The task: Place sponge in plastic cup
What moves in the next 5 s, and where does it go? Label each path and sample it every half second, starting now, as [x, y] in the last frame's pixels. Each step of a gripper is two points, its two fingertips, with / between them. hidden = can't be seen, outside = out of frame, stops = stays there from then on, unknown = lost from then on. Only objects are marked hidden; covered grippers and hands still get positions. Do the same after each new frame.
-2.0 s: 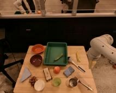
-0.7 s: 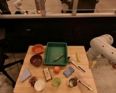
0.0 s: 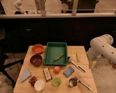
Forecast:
robot's right gripper: [89, 69]/[86, 56] [89, 69]/[86, 56] [85, 68]/[80, 55] [82, 70]/[75, 58] [79, 72]/[71, 61] [79, 73]/[69, 63] [77, 74]/[68, 64] [74, 76]/[65, 66] [75, 77]/[66, 68] [75, 79]/[65, 70] [74, 80]/[64, 71]

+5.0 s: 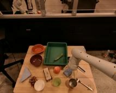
robot's right gripper: [74, 80]/[64, 71] [73, 80]/[64, 72] [70, 78]/[64, 73] [69, 77]/[63, 72] [71, 78]/[64, 73] [69, 77]/[66, 74] [68, 76]/[68, 75] stops

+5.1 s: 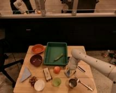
blue sponge: [70, 72] [70, 71] [67, 69] [65, 69] [63, 70] [59, 72] [57, 73] [56, 74] [57, 77] [56, 78] [55, 79]
robot's right gripper: [68, 76]/[68, 75] [68, 75]/[68, 75] [67, 73]/[67, 72] [66, 72]/[65, 71] [64, 73]/[63, 72] [60, 77]/[59, 77] [58, 79]/[57, 79] [58, 79]/[57, 79] [60, 81]/[59, 81] [58, 83]/[57, 83] [58, 84]/[57, 83]

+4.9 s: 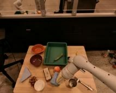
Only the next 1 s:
robot's right gripper: [58, 84]/[57, 83] [60, 86]/[54, 81] [63, 87]/[52, 79]

